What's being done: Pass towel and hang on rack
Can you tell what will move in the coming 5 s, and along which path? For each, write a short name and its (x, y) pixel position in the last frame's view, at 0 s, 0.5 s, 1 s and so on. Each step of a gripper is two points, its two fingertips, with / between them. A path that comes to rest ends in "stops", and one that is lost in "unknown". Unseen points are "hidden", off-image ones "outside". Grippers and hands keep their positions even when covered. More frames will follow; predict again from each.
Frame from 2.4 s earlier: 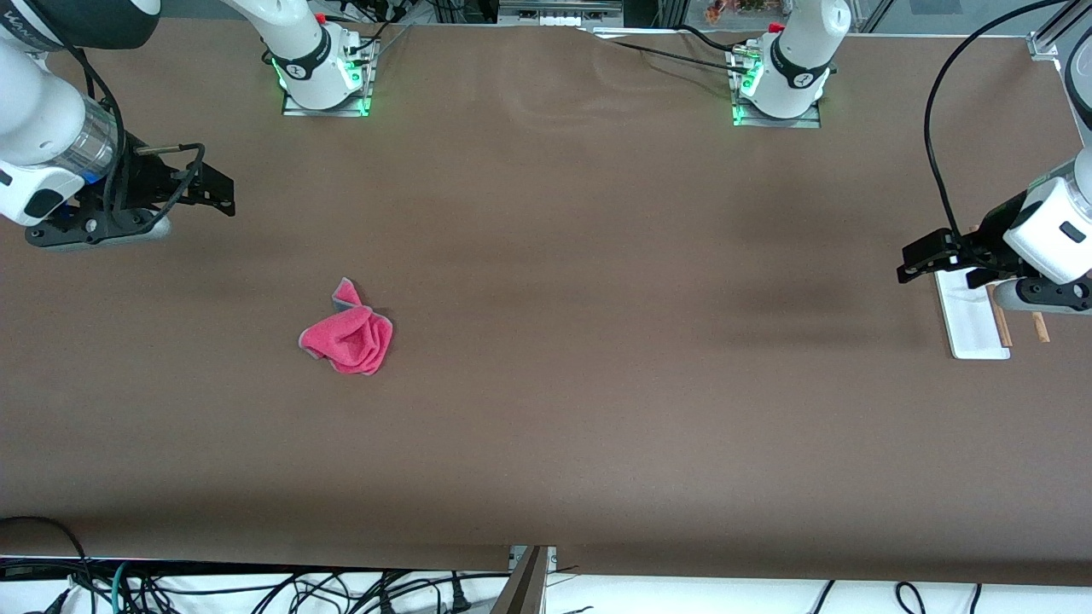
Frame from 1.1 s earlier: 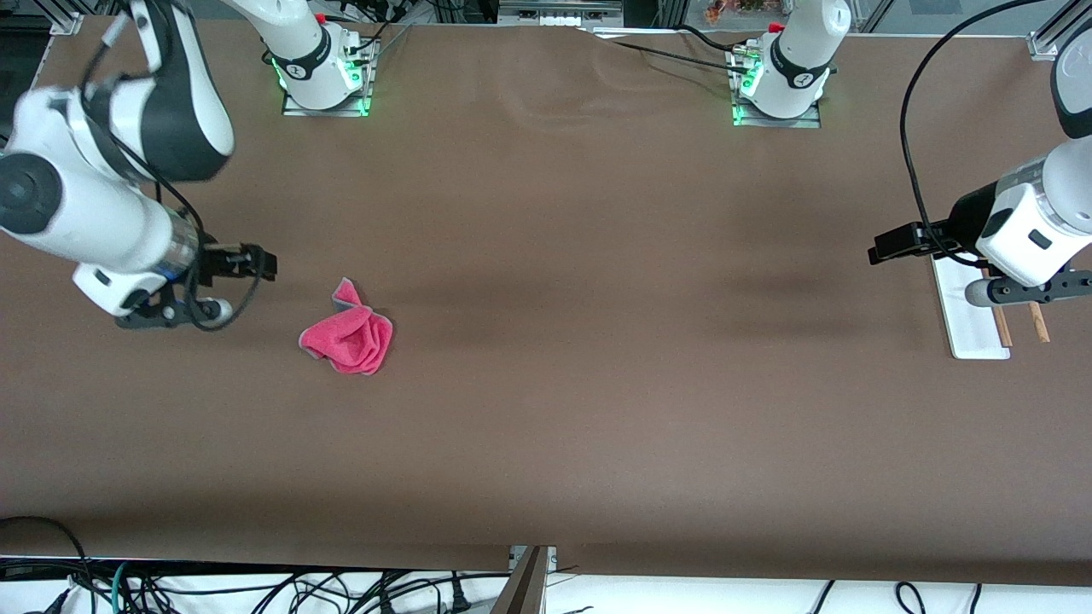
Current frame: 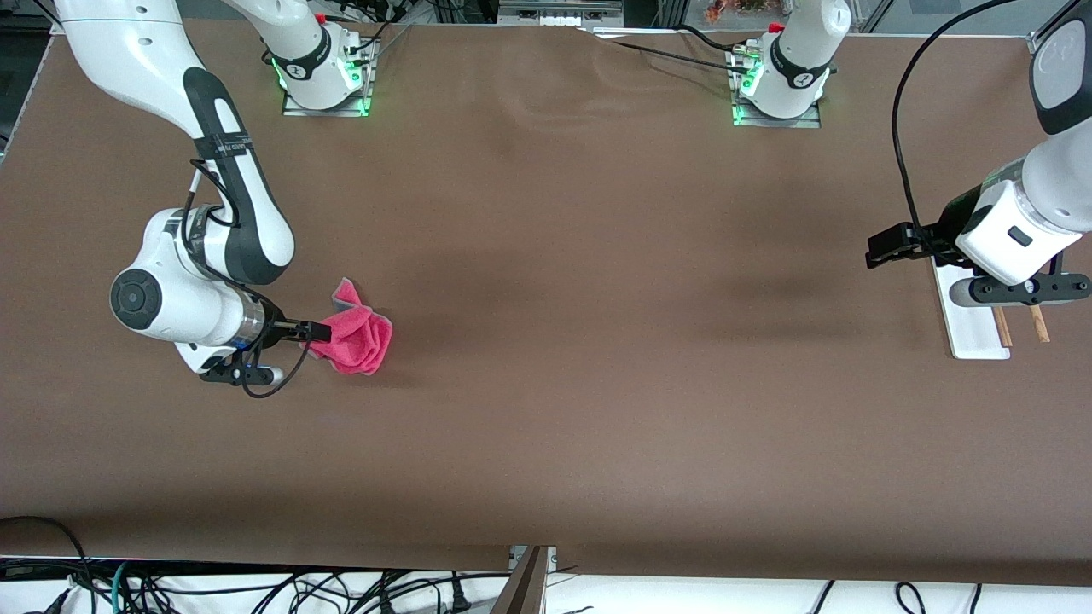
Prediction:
pink and grey towel: (348, 333) (348, 333) (348, 333) (348, 333) (352, 333) (396, 324) (467, 290) (540, 261) (586, 253) (608, 249) (624, 243)
robot's left gripper: (870, 260)/(933, 259) (879, 270)/(947, 268) (885, 276)/(952, 270) (882, 276)/(950, 270) (883, 276)/(951, 270) (883, 274)/(951, 268) (879, 267)/(946, 261) (850, 262)/(913, 260) (755, 241)/(803, 261) (708, 204)/(729, 256) (660, 214)/(660, 272)
robot's right gripper: (282, 334)/(325, 337) (289, 336)/(327, 338) (300, 338)/(321, 339) (312, 339)/(313, 339) (322, 339)/(323, 339) (371, 311)/(372, 311) (444, 269)/(444, 269) (526, 232)/(526, 233) (581, 218)/(582, 219) (589, 218)/(590, 219) (614, 210)/(615, 211)

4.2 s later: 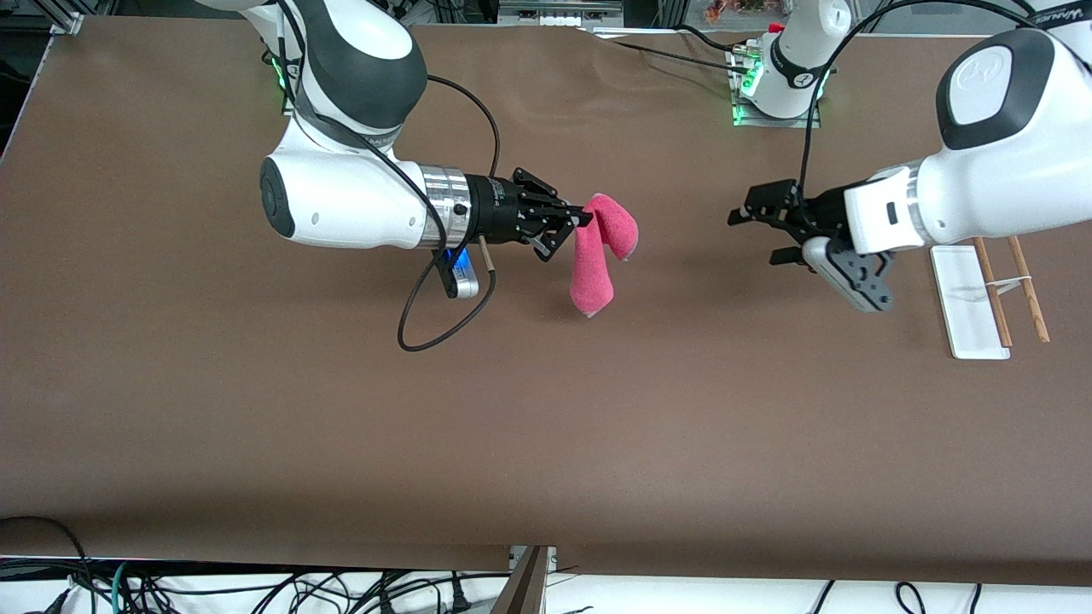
pink and grey towel: (599, 252) (615, 247) (631, 241) (630, 241) (638, 241) (694, 259) (839, 272) (992, 283) (1027, 286) (1018, 285) (1011, 285)
robot's left gripper: (733, 219)/(771, 255) (692, 205)/(700, 263) (638, 214)/(636, 264) (627, 234)/(627, 240) (641, 239)/(641, 240) (699, 244)/(699, 245) (862, 260)/(862, 261) (1054, 240)/(1055, 241) (1066, 250)/(1067, 251) (1078, 252)/outside outside
robot's right gripper: (587, 217)/(587, 218) (599, 214)/(599, 215) (624, 206)/(625, 207) (627, 205)/(627, 206) (626, 204)/(628, 209) (596, 203)/(610, 249) (478, 229)/(502, 280) (367, 207)/(403, 239) (238, 180)/(291, 189) (148, 200)/(212, 195) (145, 208)/(211, 203)

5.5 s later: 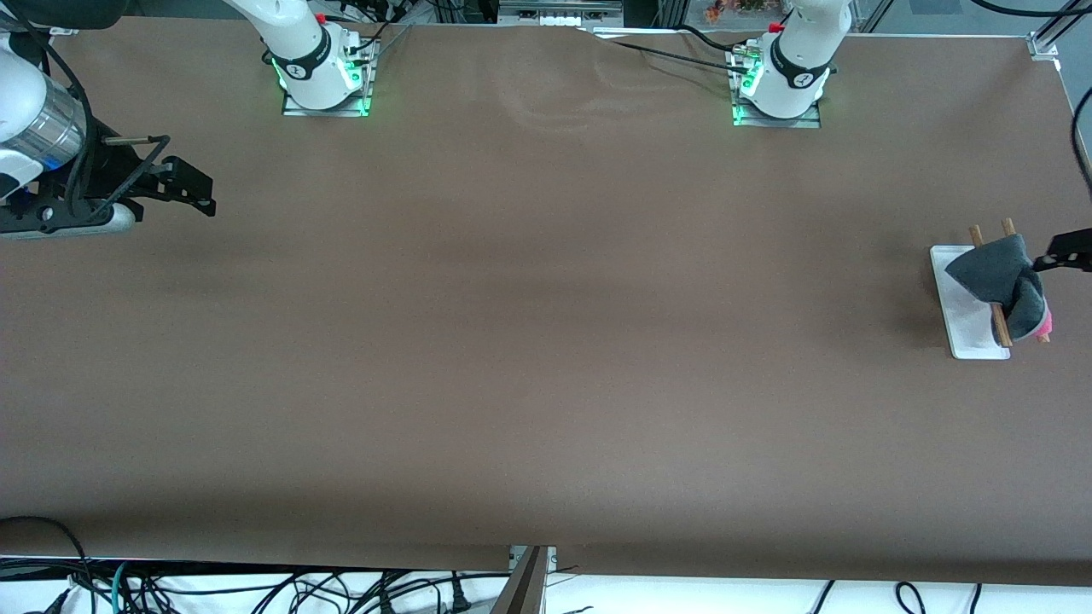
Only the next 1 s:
robot's left gripper: (1038, 267)/outside (913, 275)/(978, 290) (890, 270)/(960, 275)

